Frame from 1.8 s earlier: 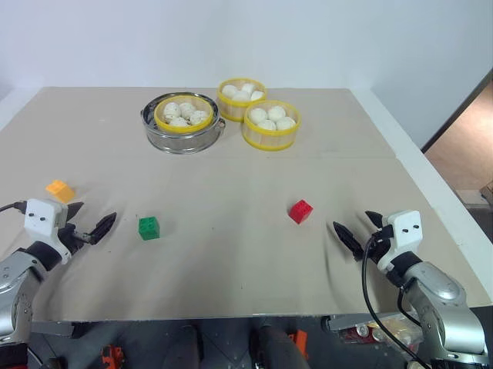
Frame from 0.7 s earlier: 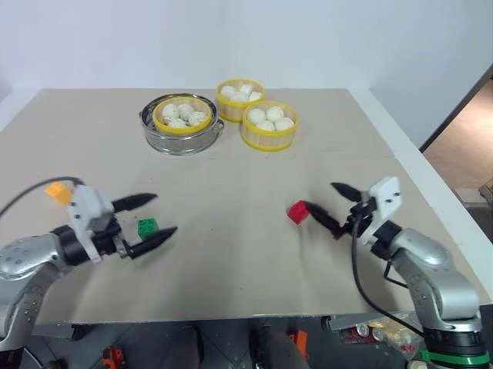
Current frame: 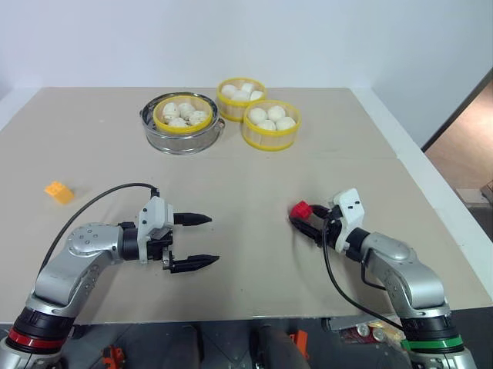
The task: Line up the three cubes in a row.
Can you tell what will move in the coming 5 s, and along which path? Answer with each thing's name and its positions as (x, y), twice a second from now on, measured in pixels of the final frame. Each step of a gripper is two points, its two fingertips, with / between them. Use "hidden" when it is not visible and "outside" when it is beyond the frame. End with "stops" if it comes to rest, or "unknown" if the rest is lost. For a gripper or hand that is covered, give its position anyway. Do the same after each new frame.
red cube: (301, 211) (270, 204) (255, 213) stops
green cube: hidden hidden hidden hidden (146, 230) (146, 230) (146, 230) (146, 230) (144, 227) (184, 216) (206, 203)
left gripper: (213, 220)/(220, 257) (210, 224)/(218, 260) (200, 224)/(212, 260) (199, 222)/(211, 257) (170, 198)/(192, 226) (131, 205)/(166, 215) (121, 222)/(159, 223) (130, 227)/(166, 225) (136, 230)/(155, 228) (178, 215)/(193, 224) (203, 198)/(211, 212)
right gripper: (308, 207)/(289, 217) (276, 197)/(267, 210) (257, 202)/(254, 221) (258, 203)/(258, 229) (257, 193)/(259, 224) (249, 189)/(254, 225) (236, 192)/(243, 231) (240, 192)/(244, 232) (240, 191)/(243, 231) (236, 184)/(240, 226) (252, 184)/(250, 218)

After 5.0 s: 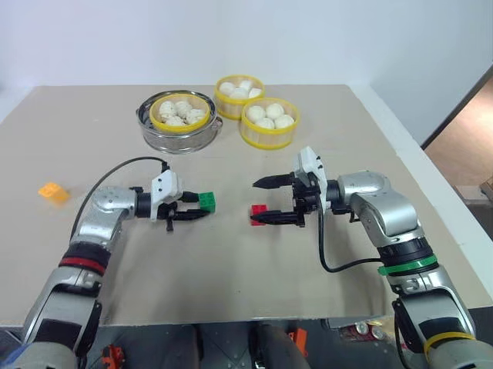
green cube: (206, 203) (226, 214) stops
left gripper: (203, 198)/(211, 212) (223, 208)/(230, 224) (221, 209)/(227, 225) (220, 210)/(226, 226) (223, 203)/(224, 232) (214, 204)/(216, 234) (188, 181)/(200, 208) (104, 153)/(135, 169) (44, 162)/(80, 170) (41, 179)/(75, 185) (41, 185)/(74, 190)
right gripper: (252, 184)/(250, 218) (257, 188)/(255, 221) (259, 189)/(256, 222) (260, 190)/(257, 223) (260, 190)/(257, 224) (260, 189)/(257, 223) (258, 184)/(254, 218) (251, 180)/(247, 215) (245, 180)/(242, 216) (248, 182)/(244, 218) (250, 184)/(247, 220)

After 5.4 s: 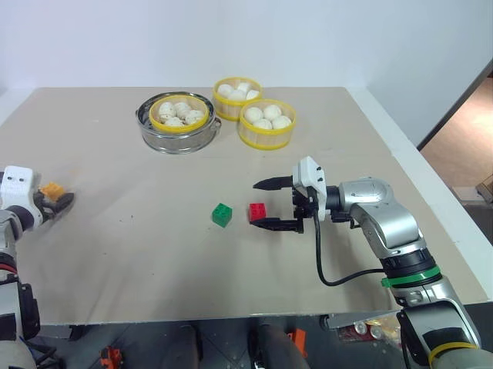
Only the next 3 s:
yellow cube: (54, 192) (65, 187) (144, 193) (183, 208) (187, 213) (185, 216) (183, 218)
left gripper: (41, 191)/(74, 194) (55, 188)/(80, 189) (137, 192)/(157, 200) (179, 204)/(194, 217) (187, 207)/(197, 225) (189, 206)/(195, 231) (191, 206)/(193, 236)

